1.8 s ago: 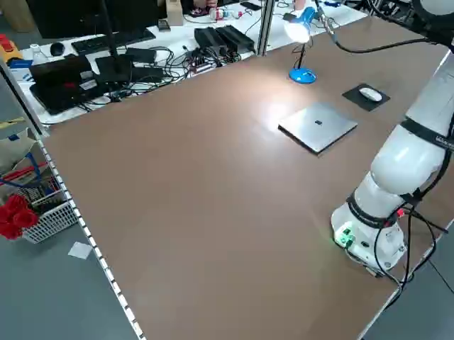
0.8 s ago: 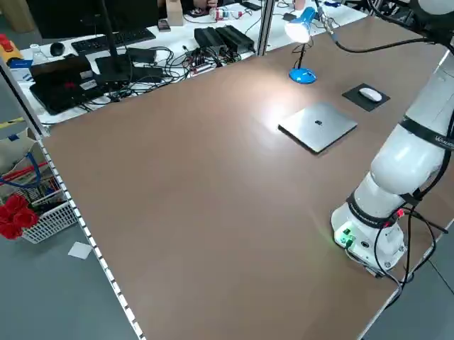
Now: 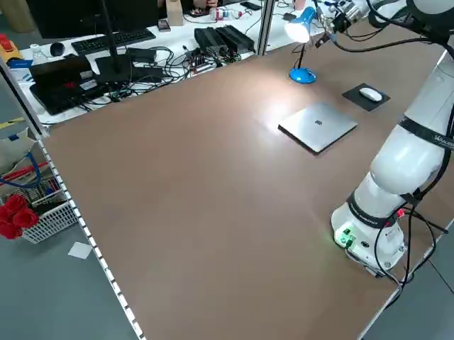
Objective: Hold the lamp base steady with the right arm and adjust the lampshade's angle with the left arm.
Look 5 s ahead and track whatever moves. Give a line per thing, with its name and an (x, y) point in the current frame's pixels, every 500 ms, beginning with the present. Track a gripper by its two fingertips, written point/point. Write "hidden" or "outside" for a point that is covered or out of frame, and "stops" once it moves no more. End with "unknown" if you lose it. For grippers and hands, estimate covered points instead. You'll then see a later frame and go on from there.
right gripper: (317, 48)/(314, 45) (305, 58)/(300, 54) (301, 63)/(296, 59) (300, 67)/(295, 63) stops

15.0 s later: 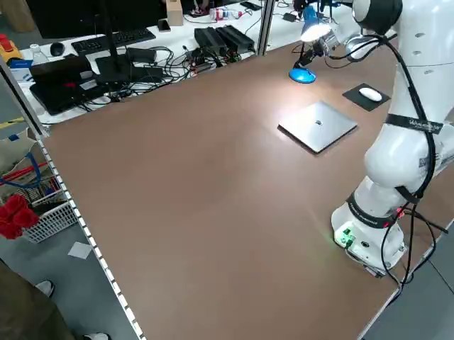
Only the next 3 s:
left gripper: (299, 16)/(321, 13) (299, 12)/(321, 8) (299, 8)/(320, 3) (299, 7)/(319, 1) outside outside outside

